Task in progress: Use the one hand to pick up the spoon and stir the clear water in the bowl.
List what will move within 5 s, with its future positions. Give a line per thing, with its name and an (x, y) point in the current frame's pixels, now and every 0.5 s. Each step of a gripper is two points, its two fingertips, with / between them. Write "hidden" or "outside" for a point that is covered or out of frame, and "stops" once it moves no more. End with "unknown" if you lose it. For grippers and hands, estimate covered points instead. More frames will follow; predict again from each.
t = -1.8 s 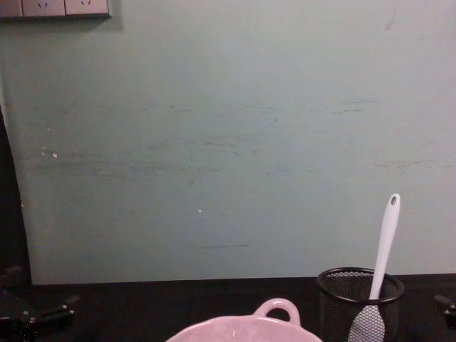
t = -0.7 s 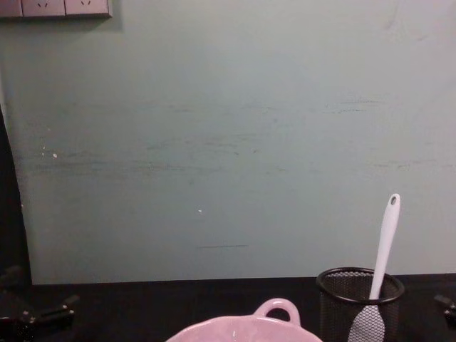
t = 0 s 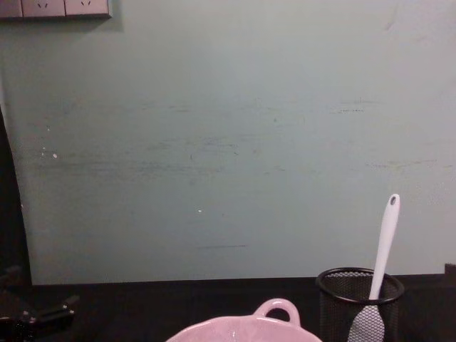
white silicone spatula: (376, 286) (376, 286) (376, 286) (376, 286) (376, 286) (376, 286) (376, 285) (377, 265) (378, 215) (354, 155) (291, 206)
robot's right gripper: (449, 273)/outside (411, 235)/(451, 252) (373, 210)/(415, 228) (356, 213)/(397, 230) (356, 212)/(394, 229) (365, 217)/(386, 226) (375, 220)/(381, 222) (373, 207)/(379, 208) (369, 148)/(375, 148) (342, 88)/(348, 88) (267, 104)/(273, 104)

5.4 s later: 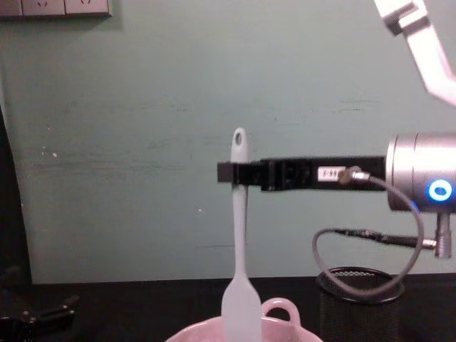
white silicone spatula: (241, 246) (226, 280) (242, 280) (254, 296) (229, 310) (221, 305) (239, 293) (250, 290) (239, 310) (239, 295) (239, 280)
robot's right gripper: (223, 173)/(229, 172) (208, 209)/(213, 207) (217, 212)/(223, 209) (241, 222)/(247, 219) (212, 242)/(217, 239) (181, 220)/(187, 218) (203, 214)/(210, 211) (233, 217)/(239, 214) (208, 238)/(214, 235) (176, 224)/(182, 221) (204, 211)/(210, 209)

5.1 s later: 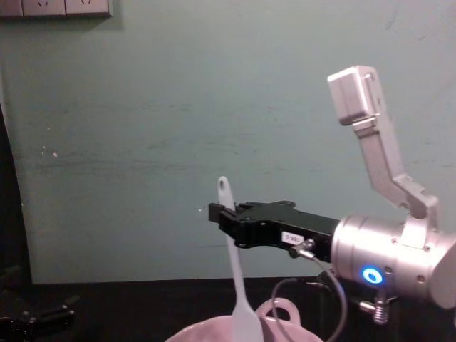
white silicone spatula: (239, 277) (230, 291) (219, 300) (209, 287) (244, 281) (243, 299) (202, 306) (192, 290) (227, 280) (240, 297) (235, 311)
robot's right gripper: (215, 210)/(221, 208) (231, 220)/(237, 217) (189, 227)/(195, 224) (183, 213)/(190, 211) (224, 202)/(230, 200) (227, 222)/(233, 219) (168, 231)/(174, 227) (160, 219)/(167, 217) (205, 208)/(212, 205) (229, 227)/(235, 224) (185, 236)/(192, 233)

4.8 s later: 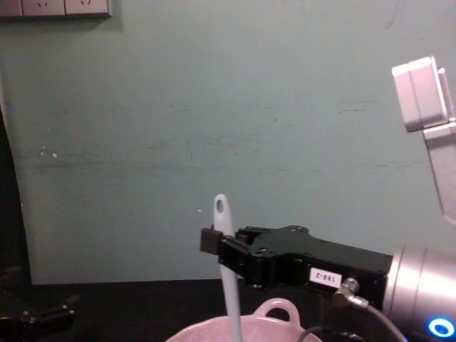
white silicone spatula: (234, 315) (236, 305) (239, 295) (242, 285) (247, 273) (255, 249) (263, 231) (269, 219) (285, 195) (311, 188) (339, 201)
robot's right gripper: (207, 237)/(213, 234) (165, 232)/(172, 229) (189, 218)/(196, 216) (220, 216)/(226, 213) (227, 201)/(234, 200) (236, 172)/(242, 172) (245, 150)/(252, 151) (256, 139)/(262, 140) (273, 115)/(279, 116) (324, 98)/(330, 100) (359, 124)/(364, 126)

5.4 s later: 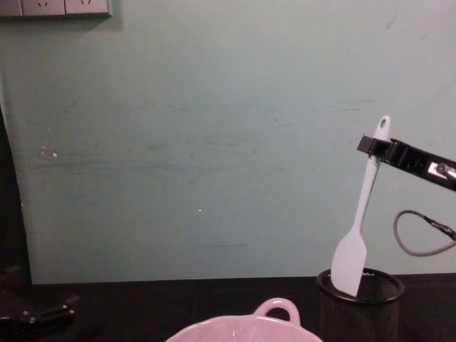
white silicone spatula: (361, 211) (366, 249) (369, 268) (370, 274) (369, 278) stops
robot's right gripper: (365, 144)/(371, 146) (369, 186)/(375, 188) (369, 200)/(374, 202) (370, 207)/(376, 209) (368, 213)/(374, 215) (367, 215)/(373, 217) (356, 211)/(380, 219) (356, 214)/(399, 224) (383, 226)/(429, 233) (408, 232)/outside (439, 237)/outside

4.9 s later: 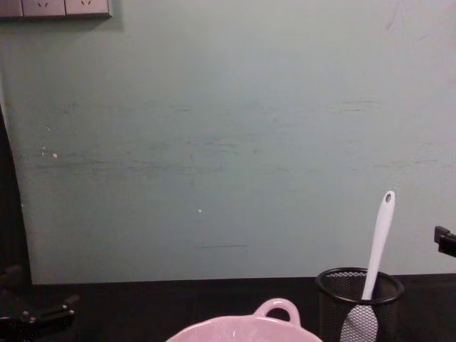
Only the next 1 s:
robot's right gripper: (440, 234)/outside (435, 244)/outside (435, 243)/outside

